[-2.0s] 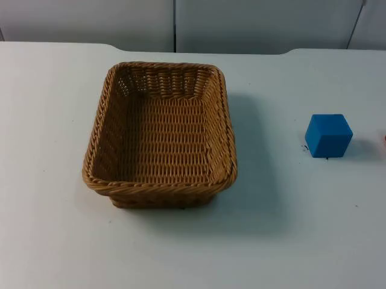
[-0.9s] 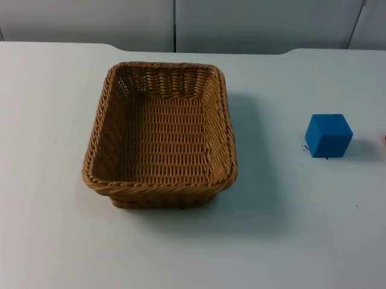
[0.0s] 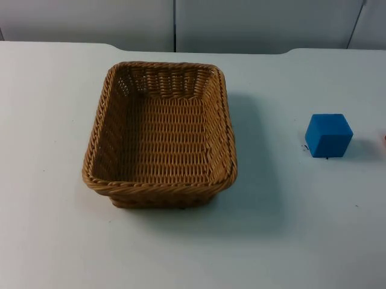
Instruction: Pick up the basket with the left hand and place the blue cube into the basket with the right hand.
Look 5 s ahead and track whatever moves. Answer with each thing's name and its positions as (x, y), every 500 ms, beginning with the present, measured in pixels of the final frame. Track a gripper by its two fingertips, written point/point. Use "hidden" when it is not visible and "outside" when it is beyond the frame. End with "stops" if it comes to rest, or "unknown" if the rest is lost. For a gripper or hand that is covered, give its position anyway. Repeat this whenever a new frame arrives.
brown wicker basket: (161, 135) (161, 135) (161, 135) (161, 135) (161, 135) (165, 129) (168, 123) (179, 90) (175, 96) stops
left gripper: outside (19, 60)/(84, 50) (78, 100)/(133, 93) (89, 133)/(144, 126) (105, 137)/(138, 133) (110, 127)/(131, 124) (115, 117)/(125, 115) (117, 87)/(128, 85) (112, 94)/(124, 92) stops

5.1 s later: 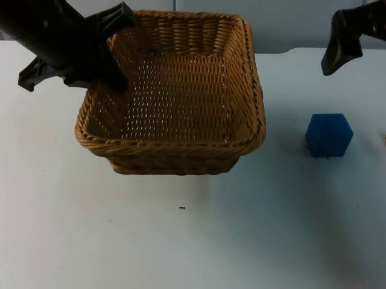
blue cube: (329, 135) (329, 135) (329, 135) (329, 135) (328, 135) (331, 115) (361, 40) hidden hidden (208, 33) (200, 54)
right gripper: (325, 73)/(385, 75) (312, 96)/(373, 99) (299, 120)/(361, 123) (292, 135)/(352, 139) (295, 138)/(346, 142) (311, 119)/(348, 122) (339, 45)/(381, 48) outside outside (193, 46)/(220, 26) (185, 65)/(212, 47)

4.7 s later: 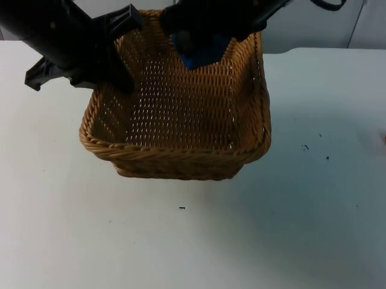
brown wicker basket: (179, 96) (178, 97) (178, 96) (178, 95) (178, 93) (176, 106) (172, 119) (169, 134) (168, 137) stops
blue cube: (201, 41) (200, 65) (199, 82) (198, 80) (198, 79) (194, 92) (186, 105) (185, 123) stops
left gripper: (118, 93)/(130, 92) (118, 93)/(130, 91) (118, 92)/(130, 90) (117, 91)/(129, 89) (117, 89)/(129, 87) (117, 102)/(128, 100) (114, 116)/(124, 114) (114, 131)/(124, 130) (113, 134)/(126, 132) (104, 137)/(138, 125) (100, 139)/(140, 125)
right gripper: (186, 52)/(213, 34) (184, 76)/(212, 59) (183, 93)/(210, 76) outside outside outside outside outside outside outside outside

